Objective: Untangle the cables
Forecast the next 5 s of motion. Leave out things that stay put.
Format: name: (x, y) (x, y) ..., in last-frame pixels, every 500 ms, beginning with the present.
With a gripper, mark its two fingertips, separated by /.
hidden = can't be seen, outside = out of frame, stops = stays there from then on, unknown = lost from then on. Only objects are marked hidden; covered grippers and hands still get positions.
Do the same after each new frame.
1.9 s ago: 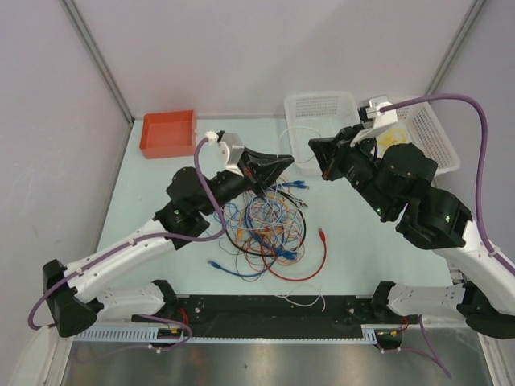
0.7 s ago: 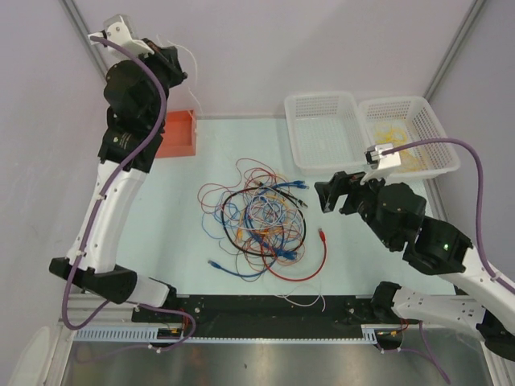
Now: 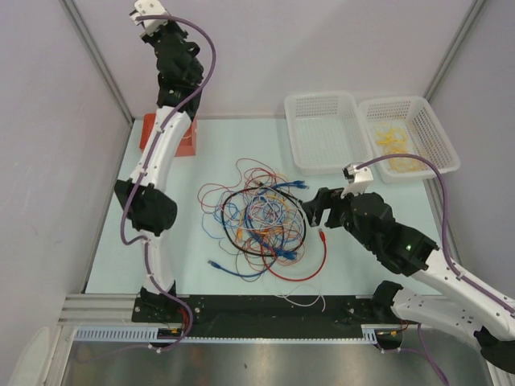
thin white wire: (179, 109) (163, 97) (151, 85) (144, 80) (161, 110) (162, 125) (161, 133) (165, 135) stops
thin blue wire: (262, 211) (262, 211) (262, 211) (262, 211) (262, 211) (262, 211) (262, 211) (262, 211) (262, 211) (262, 211) (263, 199)
robot's left gripper: (152, 15)/(152, 15) (146, 38)/(146, 38) (138, 24)/(138, 24) (137, 32)/(137, 32) (153, 64)/(153, 64) (153, 93)/(153, 93) (143, 101)/(145, 99) (144, 110)/(163, 95) (213, 137)/(240, 127) (252, 208)/(277, 209) (263, 205)/(263, 205)
robot's right gripper: (304, 204)/(329, 199) (309, 207)/(332, 205) (305, 206)/(328, 204) (308, 204)/(331, 204) (309, 206)/(332, 206) (310, 206)/(332, 206) (307, 208)/(330, 209) (305, 208)/(327, 209) (306, 210)/(327, 210) (306, 219)/(328, 218) (309, 219)/(332, 219)

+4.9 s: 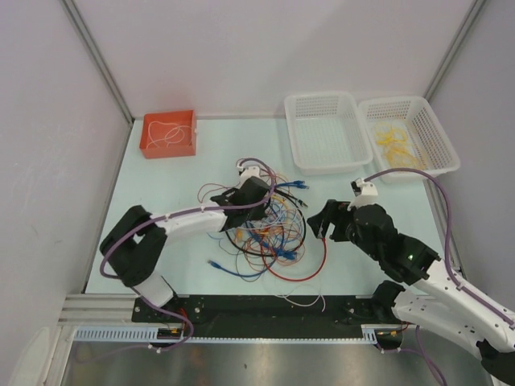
thin blue wire: (262, 211) (271, 149) (283, 152) (288, 157) (294, 165) (295, 170) (324, 157) (340, 135) (336, 120) (331, 116) (322, 150)
thin white wire: (267, 213) (266, 201) (271, 205) (272, 209) (272, 214) (272, 218) (273, 224) stops
robot's left gripper: (262, 210)/(262, 210) (269, 154)/(269, 154) (280, 162)/(280, 162) (285, 168)/(285, 168) (289, 177)/(289, 177) (291, 183)/(291, 184) (240, 173)/(264, 178) (227, 193)/(251, 195) (228, 210)/(251, 211) (228, 218)/(251, 218) (227, 220)/(250, 218)
robot's right gripper: (309, 220)/(331, 219) (315, 205)/(336, 204) (295, 204)/(313, 197) (288, 204)/(307, 193) (284, 198)/(306, 185) (297, 188)/(297, 188) (329, 159)/(329, 159) (353, 109)/(353, 109) (355, 57)/(355, 57) (331, 86)/(349, 94) (294, 124)/(320, 127)

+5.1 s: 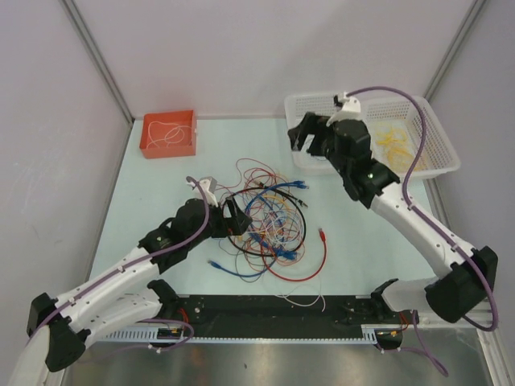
thin blue wire: (223, 225) (223, 225) (225, 225) (229, 193) (240, 162) (247, 172) (253, 179) (290, 162) (330, 116) (337, 76) (335, 73)
thin red wire: (264, 225) (264, 225) (264, 225) (262, 221) (259, 216) (259, 216) (259, 216) (262, 220) (264, 224) stops
robot's left gripper: (226, 220)/(250, 218) (216, 228)/(239, 222) (214, 225)/(234, 218) (228, 197)/(228, 197) (228, 167)/(228, 167) (238, 180)/(238, 180) (239, 185)/(239, 185) (206, 182)/(232, 183) (201, 197)/(227, 193) (208, 206)/(232, 202) (210, 210)/(233, 206)
robot's right gripper: (291, 131)/(318, 133) (282, 206)/(307, 201) (296, 216)/(321, 213) (300, 214)/(325, 211) (291, 206)/(312, 200) (266, 196)/(287, 187) (270, 185)/(272, 184) (304, 159)/(304, 159) (349, 110)/(349, 110) (359, 54)/(359, 54) (350, 54)/(350, 54)

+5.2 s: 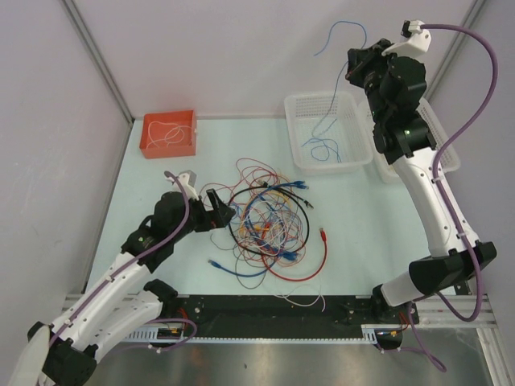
thin blue wire: (336, 76) (342, 77) (329, 143) stops
thin white wire: (272, 227) (272, 227) (272, 227) (272, 227) (272, 227) (267, 225) (257, 220) (237, 216) (229, 212) (219, 175) (233, 193)
thin red wire: (264, 224) (264, 224) (264, 224) (264, 224) (264, 224) (263, 222) (259, 219) (249, 217) (242, 214) (230, 190) (242, 199)
thick black cable: (269, 219) (269, 219) (269, 219) (269, 219) (269, 219) (274, 214) (278, 211) stops
thin dark brown wire: (243, 257) (243, 257) (243, 257) (243, 257) (243, 257) (243, 253) (238, 242) (224, 228) (217, 225) (218, 198) (227, 212)
robot's left gripper: (210, 214)/(233, 211) (209, 220)/(233, 216) (211, 219)/(235, 215) (214, 219)/(236, 214) (233, 240)/(256, 239) (246, 231)/(256, 230) (241, 217)/(241, 217) (205, 201)/(205, 201) (199, 201)/(199, 201) (191, 142)/(191, 142) (221, 165)/(221, 165)
robot's right gripper: (353, 51)/(353, 51) (356, 61)/(356, 61) (324, 94)/(346, 105) (267, 191)/(289, 188) (278, 221)/(300, 216) (288, 220)/(312, 217) (292, 222)/(316, 218) (283, 221)/(305, 216) (276, 222)/(297, 217) (282, 214)/(303, 208) (282, 209)/(301, 201)

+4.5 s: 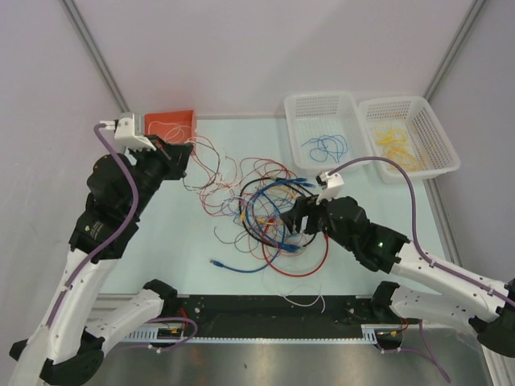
thin white wire: (217, 173) (231, 191) (245, 209) (249, 212) (253, 217) (258, 220) (262, 219) (264, 217) (264, 219) (267, 217) (269, 221)
thin red wire: (229, 189) (241, 198) (253, 207) (256, 209) (265, 208) (271, 207) (282, 195) (308, 169) (339, 194) (310, 173) (315, 173)
thin dark brown wire: (217, 197) (226, 211) (235, 225) (235, 226) (236, 231) (237, 239) (237, 241) (237, 241) (237, 243) stops
robot's left gripper: (191, 144)/(191, 144) (218, 162)/(218, 162) (238, 179)/(238, 179) (244, 186)/(244, 186) (227, 181)/(245, 186) (217, 181)/(240, 185) (230, 186)/(250, 191) (231, 188)/(249, 193) (247, 197)/(264, 202) (279, 210)/(295, 225) (289, 211)/(289, 211)
robot's right gripper: (281, 214)/(302, 208) (283, 210)/(302, 202) (261, 189)/(278, 180) (254, 187)/(259, 184) (276, 173)/(276, 173) (288, 171)/(288, 171) (296, 157)/(296, 157) (326, 124)/(326, 124) (338, 120)/(338, 120) (331, 125)/(331, 125) (337, 131)/(337, 131)

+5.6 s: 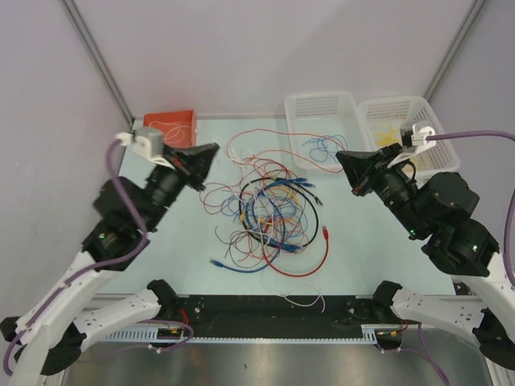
thin white wire: (240, 173) (190, 115) (219, 122) (210, 107) (187, 101) (175, 104) (172, 101) (167, 106) (167, 113) (165, 113) (156, 116)
thin red wire: (286, 153) (242, 226) (251, 232) stops
thin dark brown wire: (237, 243) (219, 233) (221, 237) stops
robot's left gripper: (219, 144)/(219, 144) (182, 76)/(182, 76) (202, 77)/(202, 77) (192, 63)/(192, 63) (150, 51)/(150, 51) (130, 18)/(130, 18) (111, 19)/(111, 19) (119, 38)/(119, 38) (125, 37)/(125, 37) (135, 46)/(135, 46) (138, 88)/(138, 88)
robot's right gripper: (337, 151)/(337, 151) (302, 203)/(302, 203) (284, 211)/(308, 203) (294, 196)/(319, 187) (299, 199)/(324, 189) (300, 199)/(326, 191) (310, 195)/(336, 189) (314, 193)/(341, 189) stops

